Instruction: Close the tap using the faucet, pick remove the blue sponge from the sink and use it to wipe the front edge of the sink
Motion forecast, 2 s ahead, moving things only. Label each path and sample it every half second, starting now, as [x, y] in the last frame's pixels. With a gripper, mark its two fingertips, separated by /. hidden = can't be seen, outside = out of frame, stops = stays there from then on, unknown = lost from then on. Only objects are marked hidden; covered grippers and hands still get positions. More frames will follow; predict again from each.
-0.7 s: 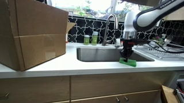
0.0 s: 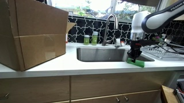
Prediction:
gripper: [133, 63]/[133, 63] [137, 62]/[135, 63] [141, 57]/[135, 59] [143, 51]/[135, 51] [143, 50]/[135, 51]

